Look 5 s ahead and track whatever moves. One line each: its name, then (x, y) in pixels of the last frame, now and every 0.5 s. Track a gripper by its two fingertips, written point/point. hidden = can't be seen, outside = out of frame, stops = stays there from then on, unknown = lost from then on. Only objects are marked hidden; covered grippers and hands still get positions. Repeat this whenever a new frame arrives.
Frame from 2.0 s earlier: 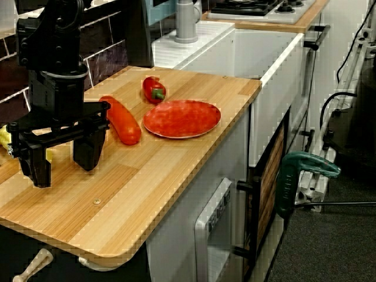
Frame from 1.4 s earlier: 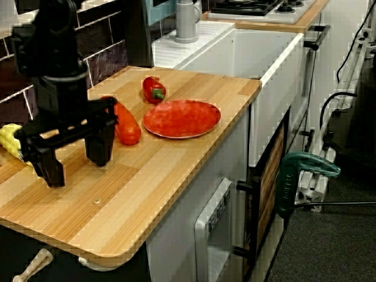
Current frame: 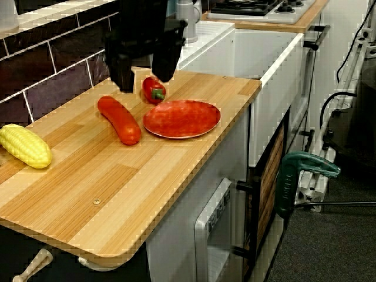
orange-red toy sausage: (120, 119) (120, 120) (120, 120) (116, 118) (107, 114) (82, 108) (56, 103) (49, 88) (55, 68) (85, 44) (115, 20)
red plate: (182, 119) (180, 116) (178, 113) (173, 113) (166, 116) stops
black robot gripper: (126, 91)/(166, 80) (118, 110)/(155, 100) (110, 128)/(145, 119) (105, 132)/(137, 123) (102, 127)/(130, 116) (74, 123)/(107, 112) (47, 119)/(84, 108) (40, 105)/(77, 94) (46, 85)/(82, 74) (76, 58)/(111, 49) (106, 32)/(139, 24)

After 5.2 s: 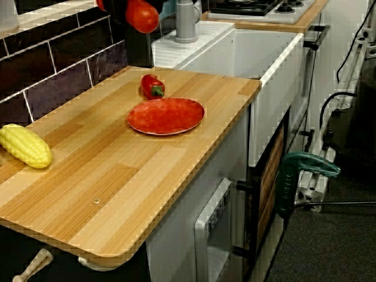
orange-red toy sausage: (128, 11) (150, 6) (173, 2) (189, 9) (205, 16) (212, 34) (215, 59) (212, 73) (205, 79) (202, 83) (200, 86)
black robot gripper: (117, 22)/(151, 14) (141, 16)/(172, 9) (165, 11)/(193, 4) (182, 19)/(209, 12) (198, 26)/(225, 20) (206, 44)/(232, 38) (209, 68)/(234, 62) (206, 82)/(231, 76) (199, 88)/(224, 83) (193, 90)/(220, 85) (186, 89)/(219, 84)

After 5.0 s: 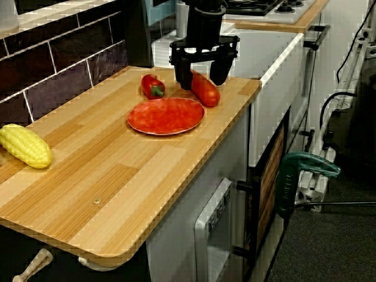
black robot gripper: (186, 89)/(219, 84) (175, 60)/(209, 54) (164, 31)/(200, 25) (155, 8)/(192, 2) outside outside outside outside outside outside outside

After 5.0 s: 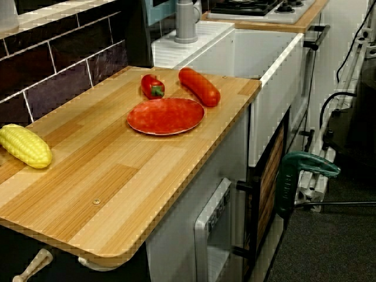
red toy pepper: (153, 87) (153, 87) (153, 87) (153, 87) (154, 86) (157, 85) (160, 83) (160, 78) (151, 62) (142, 47) (133, 31)
black robot gripper: outside (144, 18)/(181, 6) (143, 43)/(179, 31) (142, 66)/(176, 56) (143, 82)/(174, 73) (146, 85)/(175, 77) (150, 88)/(175, 80) (150, 87)/(174, 80) (139, 72)/(166, 65) (128, 57)/(158, 49) (116, 41)/(150, 33)

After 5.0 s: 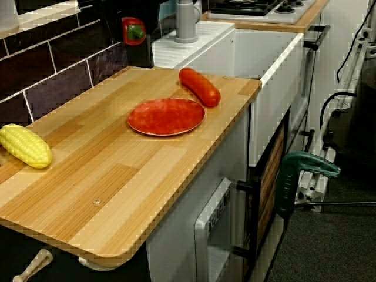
red toy pepper: (133, 31) (143, 54) (153, 73) (162, 90) (162, 107) (155, 119) (172, 117) stops
black robot gripper: (116, 41)/(150, 33) (128, 64)/(160, 57) (138, 81)/(169, 75) (148, 98)/(179, 92) (151, 110)/(184, 103) (143, 113)/(183, 104) (134, 103)/(175, 93) (105, 120)/(146, 110) (70, 127)/(112, 116) (35, 131)/(77, 120) (18, 137)/(62, 126)

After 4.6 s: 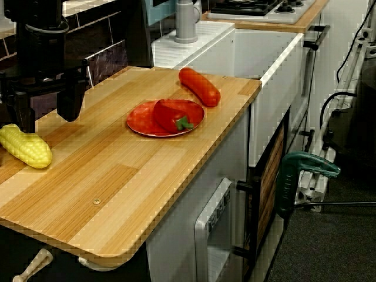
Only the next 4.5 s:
yellow toy corn cob: (25, 146) (25, 146) (26, 146) (29, 146) (31, 147) (46, 156) (60, 166) (77, 173) (97, 178) (116, 182)
black robot gripper: (28, 132)/(70, 120) (15, 139)/(60, 127) (10, 146)/(53, 135) (14, 154)/(53, 142) (19, 163)/(53, 150) (32, 173)/(67, 159) (46, 184)/(81, 167) (62, 191)/(98, 173) (81, 196)/(116, 177) (100, 202)/(135, 181)

